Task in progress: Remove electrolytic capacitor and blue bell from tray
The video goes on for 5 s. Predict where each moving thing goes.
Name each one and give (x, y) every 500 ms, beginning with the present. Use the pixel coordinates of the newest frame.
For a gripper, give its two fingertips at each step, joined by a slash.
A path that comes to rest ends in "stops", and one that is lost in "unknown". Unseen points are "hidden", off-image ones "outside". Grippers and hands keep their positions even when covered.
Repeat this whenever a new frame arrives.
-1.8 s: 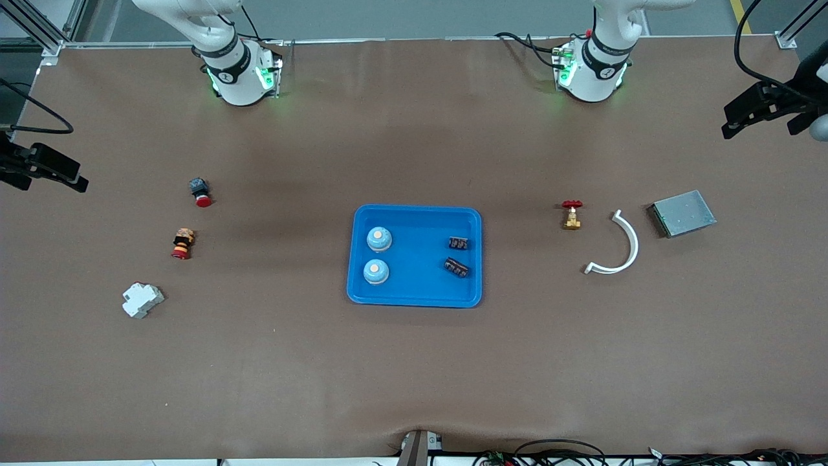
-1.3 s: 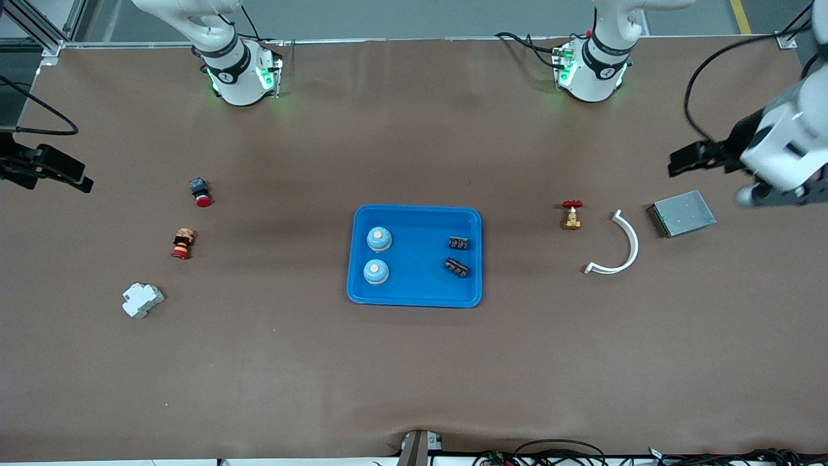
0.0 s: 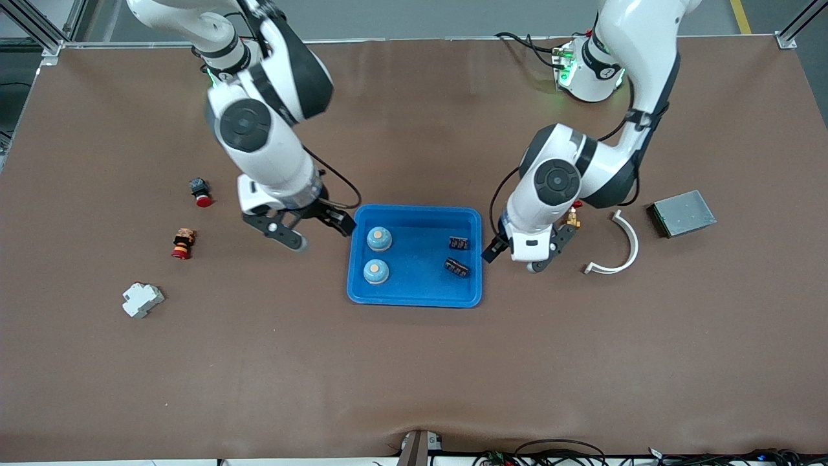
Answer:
blue bell: (375, 271) (375, 271) (375, 271) (375, 271) (375, 271) (375, 271) (372, 270) (368, 270) (329, 269) (254, 267) (223, 266)
robot's left gripper: (491, 254)/(514, 228) (457, 282)/(474, 254) (452, 283)/(466, 259) (450, 273)/(456, 264) (474, 287)/(480, 277) (569, 279)/(574, 268) (594, 263)/(598, 252) (605, 253)/(610, 243) (604, 242)/(609, 232) (605, 230)/(611, 222) (598, 243)/(613, 227)
robot's right gripper: (311, 213)/(346, 231) (347, 236)/(377, 253) (354, 256)/(384, 273) (357, 262)/(386, 279) (361, 261)/(390, 277) (363, 260)/(391, 276) (370, 266)/(390, 277) (371, 261)/(391, 272) (315, 268)/(341, 273) (237, 267)/(264, 265) (196, 263)/(220, 258)

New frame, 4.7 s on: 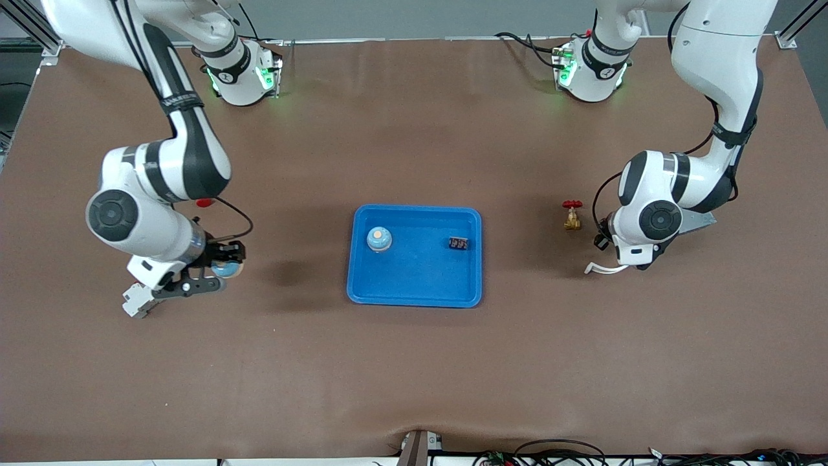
blue bell: (226, 267) (221, 265) (215, 263) stops
robot's left gripper: (604, 232)/(611, 223) (595, 248)/(611, 231) (595, 263)/(621, 237) (568, 273)/(597, 247) (551, 273)/(575, 244) (532, 267)/(551, 235) (483, 260)/(496, 228) (452, 257)/(462, 229) (455, 254)/(460, 234) (449, 264)/(453, 253) (514, 271)/(519, 258)
robot's right gripper: (215, 263)/(241, 260) (195, 261)/(219, 254) (198, 256)/(219, 248) (198, 263)/(220, 254) (203, 262)/(223, 254) (196, 265)/(226, 252) (206, 263)/(240, 258) (276, 242)/(310, 252) (335, 221)/(368, 235) (366, 220)/(396, 233) (368, 229)/(398, 241)

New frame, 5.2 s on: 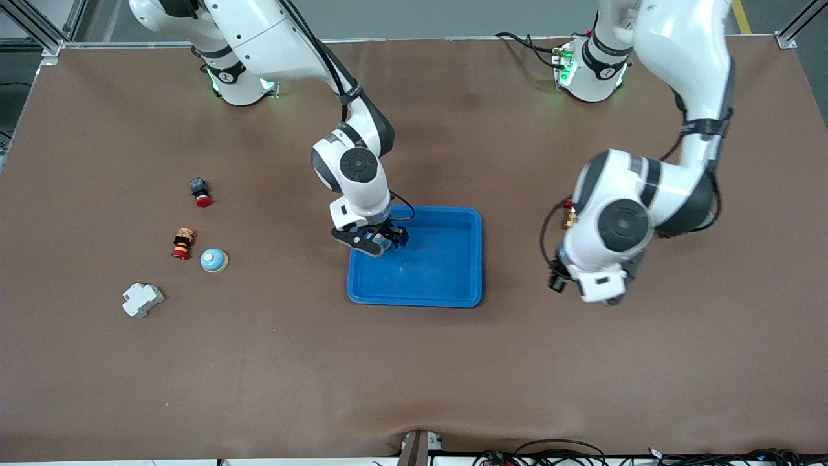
blue bell: (379, 238) (379, 238) (379, 238) (374, 247) (314, 273) (242, 296) (203, 300) stops
robot's left gripper: (559, 275)/(565, 262) (625, 291)/(631, 280) (616, 294)/(622, 284) (624, 311)/(639, 283) (651, 286)/(676, 257) (720, 234)/(760, 208) (756, 187)/(809, 170) (764, 167)/(823, 158) (730, 153)/(787, 148) (729, 157)/(785, 152) (724, 157)/(780, 153)
robot's right gripper: (367, 232)/(397, 244) (365, 234)/(395, 246) (370, 239)/(390, 246) (372, 235)/(394, 242) (294, 282)/(318, 281) (230, 299)/(254, 293) (188, 306)/(211, 298) (185, 309)/(208, 301) stops

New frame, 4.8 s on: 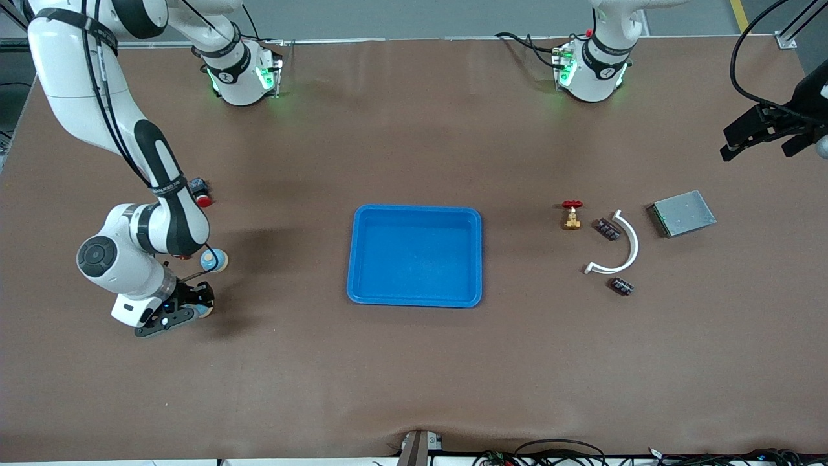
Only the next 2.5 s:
robot's right gripper: (187, 314)/(209, 305) (187, 315)/(211, 306) (182, 316)/(216, 302) (162, 313)/(198, 299) (114, 270)/(153, 258) (85, 219)/(130, 217)

